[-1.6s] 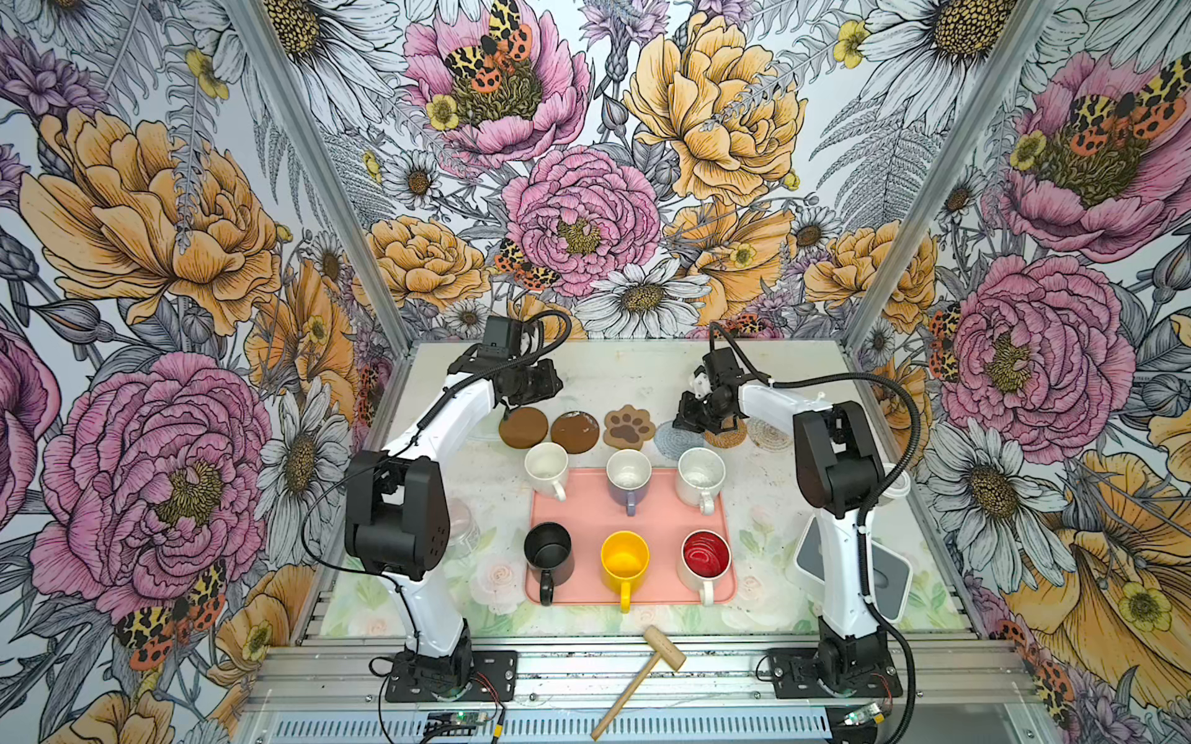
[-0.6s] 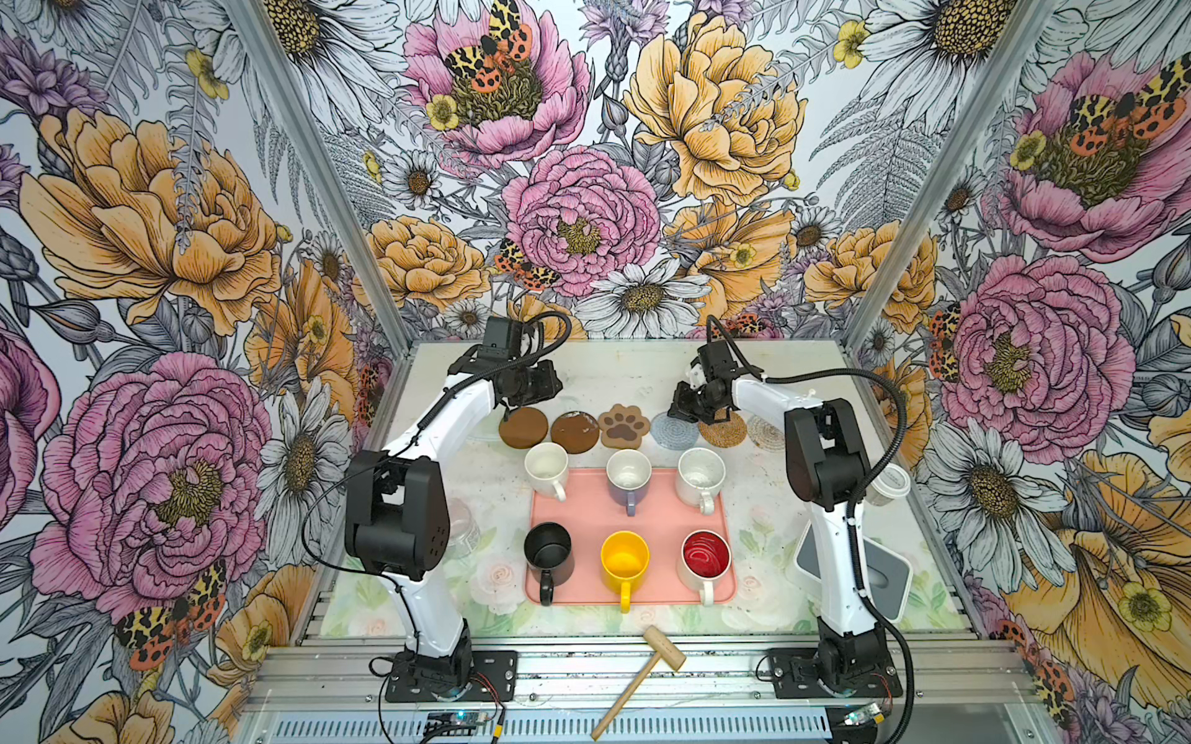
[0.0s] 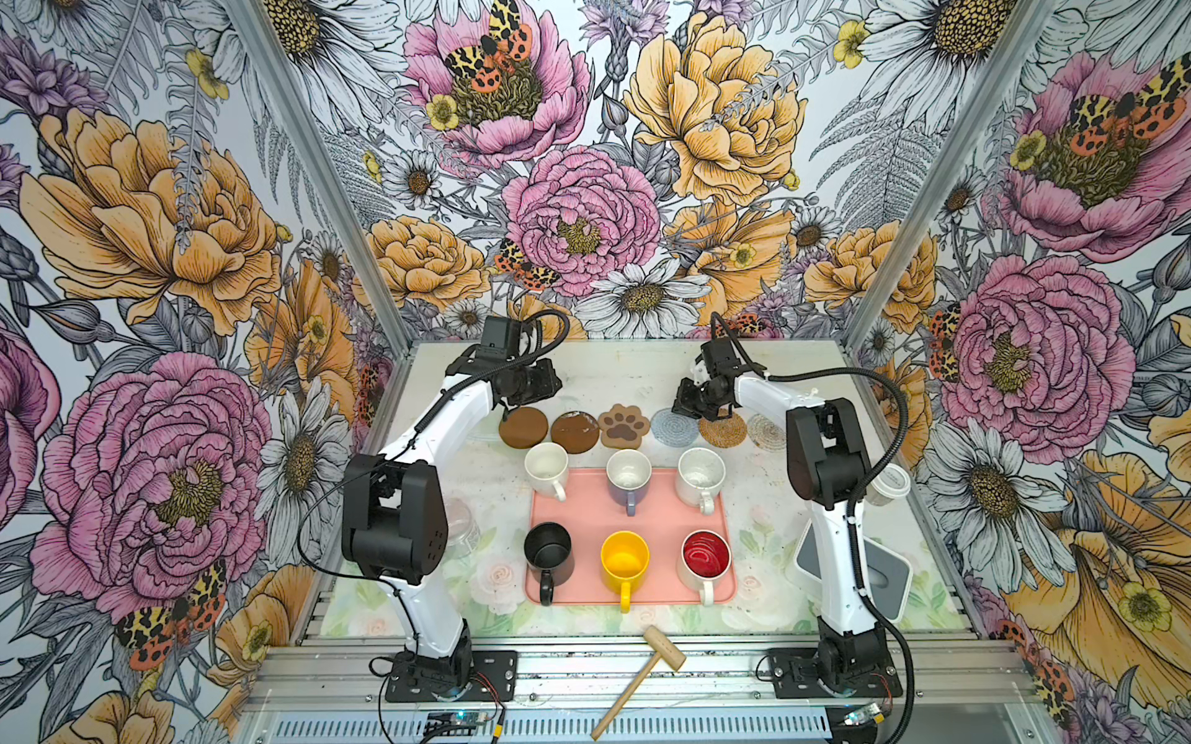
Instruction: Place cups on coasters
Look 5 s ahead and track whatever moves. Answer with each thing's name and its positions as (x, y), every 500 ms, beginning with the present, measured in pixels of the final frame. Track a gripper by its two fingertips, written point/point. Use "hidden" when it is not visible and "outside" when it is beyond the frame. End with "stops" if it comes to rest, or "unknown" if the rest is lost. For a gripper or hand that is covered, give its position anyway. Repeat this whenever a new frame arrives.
left gripper: (555, 392)/(547, 400) (555, 386)/(546, 397) (555, 380)/(546, 394) (568, 369)/(559, 385) (581, 377)/(570, 392) (587, 393)/(574, 407) (591, 393)/(578, 408) (592, 388)/(579, 403) (585, 388)/(572, 403) stops
right gripper: (674, 409)/(681, 415) (688, 398)/(694, 405) (702, 386)/(707, 396) (705, 403)/(712, 416) (702, 438)/(711, 454) (693, 468)/(705, 484) (695, 489)/(711, 498) (696, 498)/(716, 502) stops

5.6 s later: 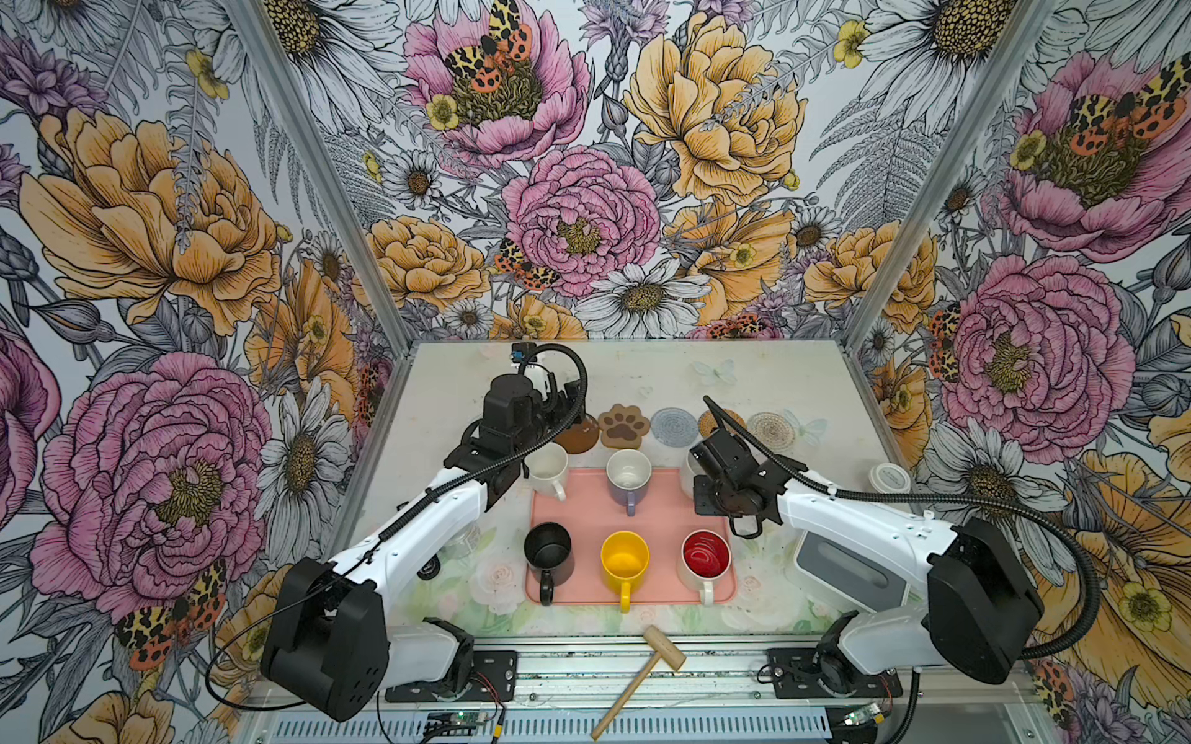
speckled white mug: (705, 469) (717, 439) (747, 420) (768, 410) (777, 412) stops
right gripper: (707, 495)/(715, 495) (718, 465)/(726, 465) (745, 446)/(752, 446) (763, 433)/(771, 434) (773, 432)/(780, 434) (775, 433)/(782, 435) (772, 433)/(780, 435) stops

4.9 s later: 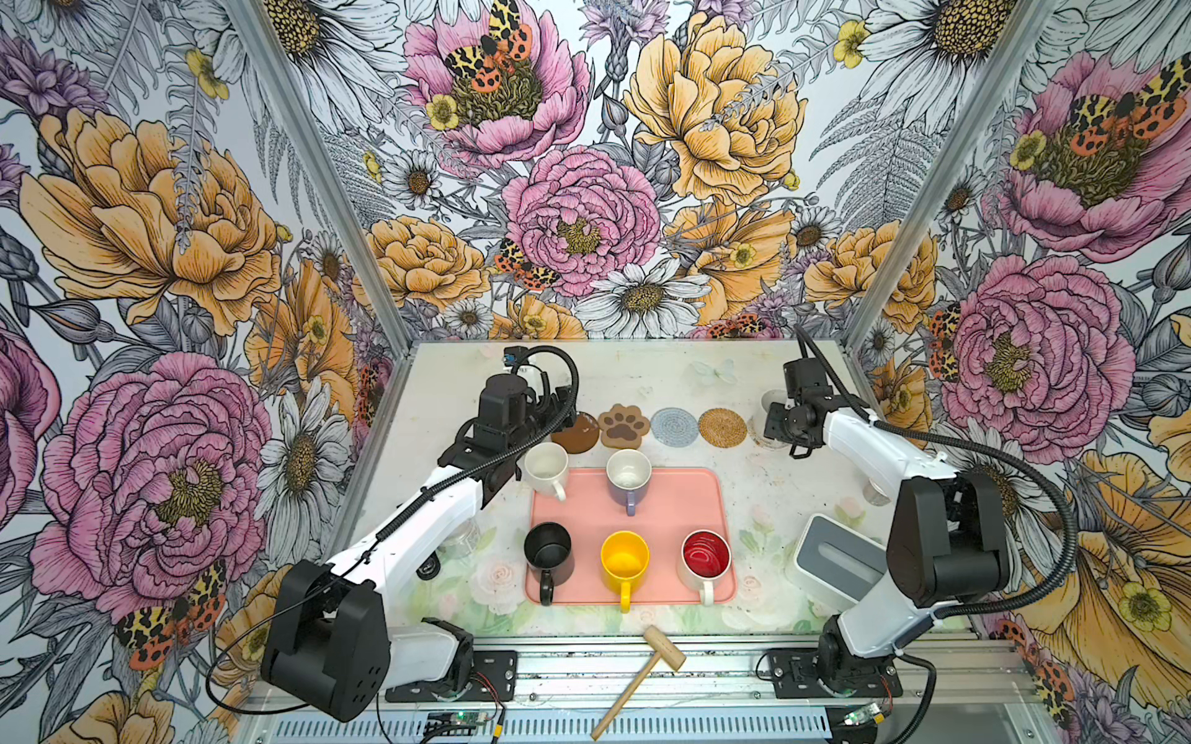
left gripper: (575, 392)/(562, 407) (588, 426)/(571, 439) (575, 473)/(554, 477) (571, 484)/(549, 488) (570, 486)/(549, 490) (569, 487)/(549, 491) (565, 489)/(553, 493) (562, 491)/(555, 493) (563, 488)/(555, 490) (560, 471)/(552, 473) (538, 445)/(530, 446)
right gripper: (770, 430)/(787, 435) (741, 411)/(754, 420) (737, 415)/(750, 426) stops

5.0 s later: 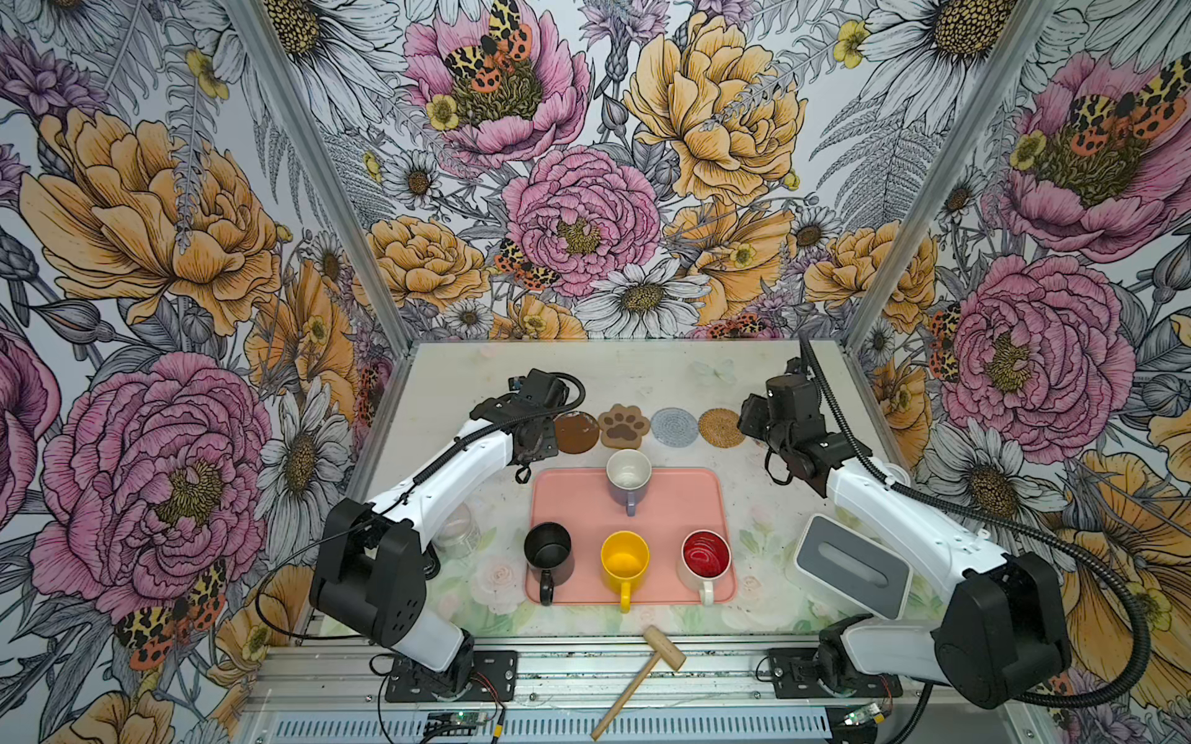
left gripper: (538, 445)/(530, 446) (532, 433)/(525, 435) (528, 430)/(521, 432) (531, 434)/(523, 436) (532, 435)/(525, 437) (533, 435)/(523, 437) (538, 435)/(517, 439) (540, 429)/(520, 433) (552, 409)/(531, 412) (561, 430)/(541, 434) (565, 432)/(545, 435)
right gripper: (742, 420)/(756, 432) (742, 420)/(756, 432) (742, 420)/(756, 432) (742, 420)/(756, 432) (742, 420)/(756, 432) (743, 420)/(756, 432) (744, 420)/(757, 432) (739, 421)/(752, 432) (713, 422)/(726, 435) (650, 441)/(665, 453) (632, 469)/(648, 478)

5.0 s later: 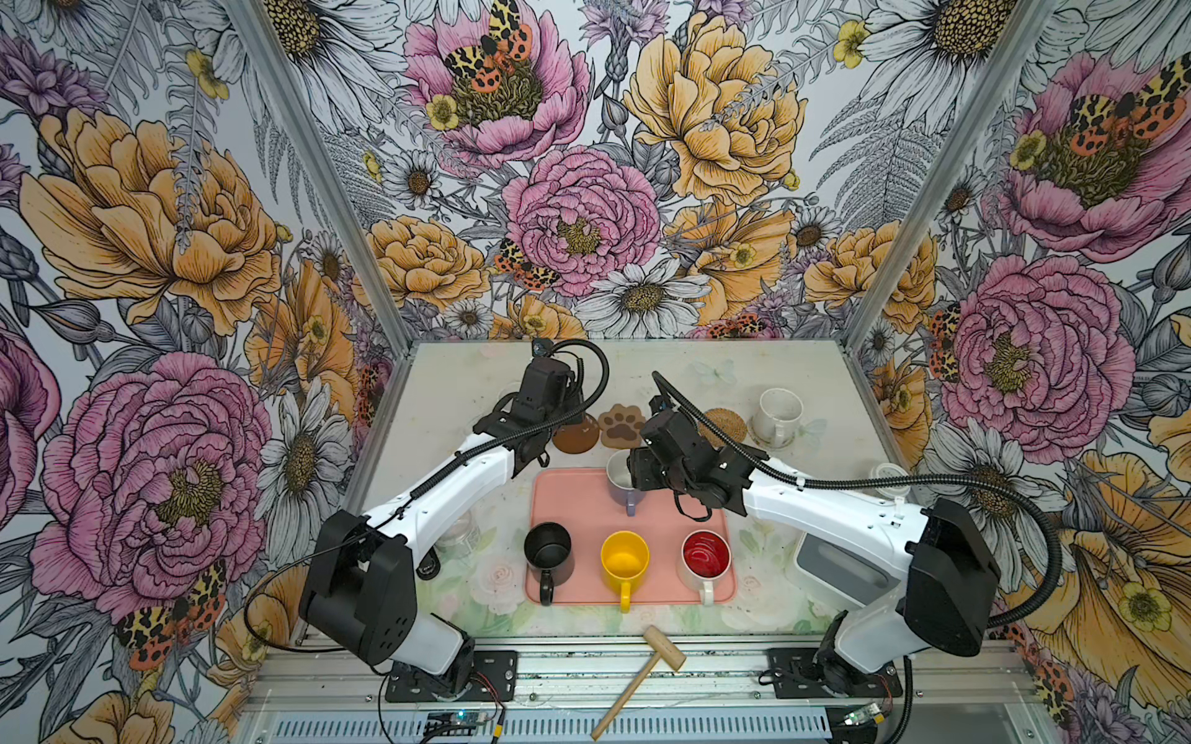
lavender mug: (629, 478) (629, 478) (629, 478) (629, 478) (631, 477) (638, 470) (664, 450) (708, 421) (726, 408) stops
right gripper: (631, 471)/(648, 480) (622, 498)/(640, 504) (623, 503)/(640, 506) (627, 501)/(637, 503) (629, 500)/(638, 502) (636, 495)/(643, 497) (662, 475)/(669, 477) (703, 444)/(711, 446) (719, 428)/(726, 430) stops

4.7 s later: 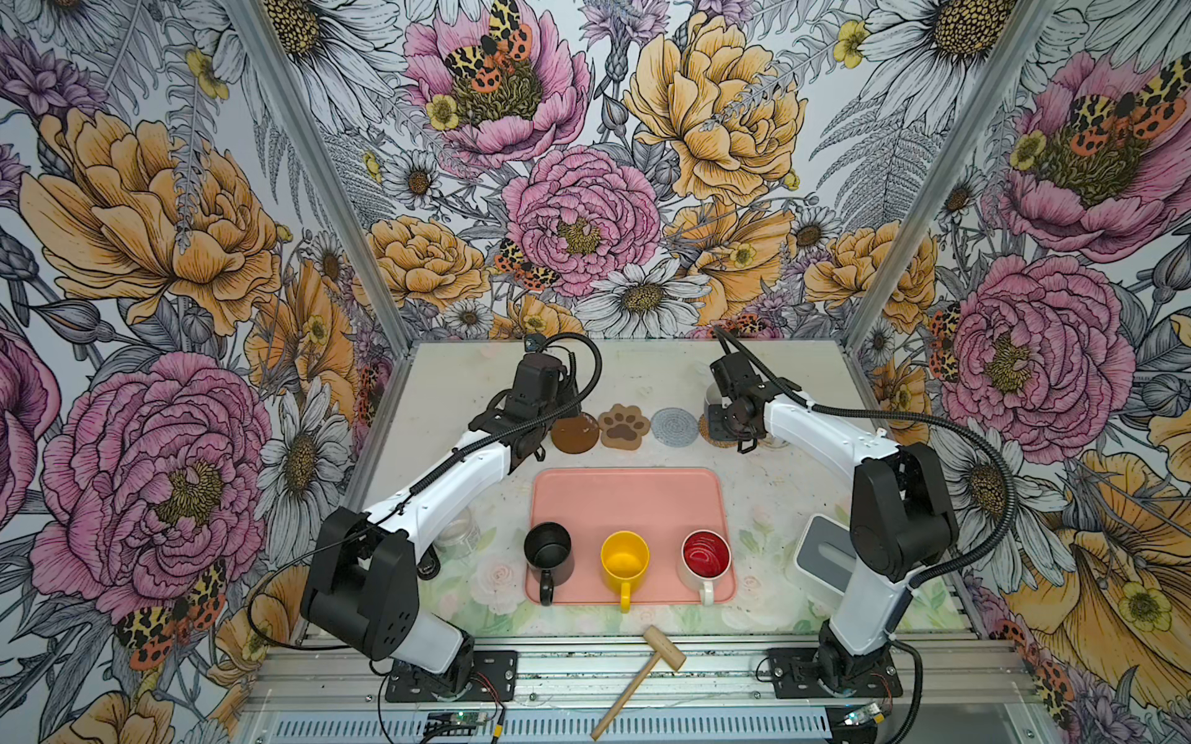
left gripper: (560, 426)/(540, 430) (560, 426)/(540, 430) (560, 426)/(540, 430) (560, 427)/(540, 431) (560, 428)/(540, 432) (560, 428)/(540, 432) (560, 428)/(539, 432) (558, 428)/(538, 432) (558, 430)/(538, 434) (571, 432)/(550, 435) (586, 432)/(566, 435)

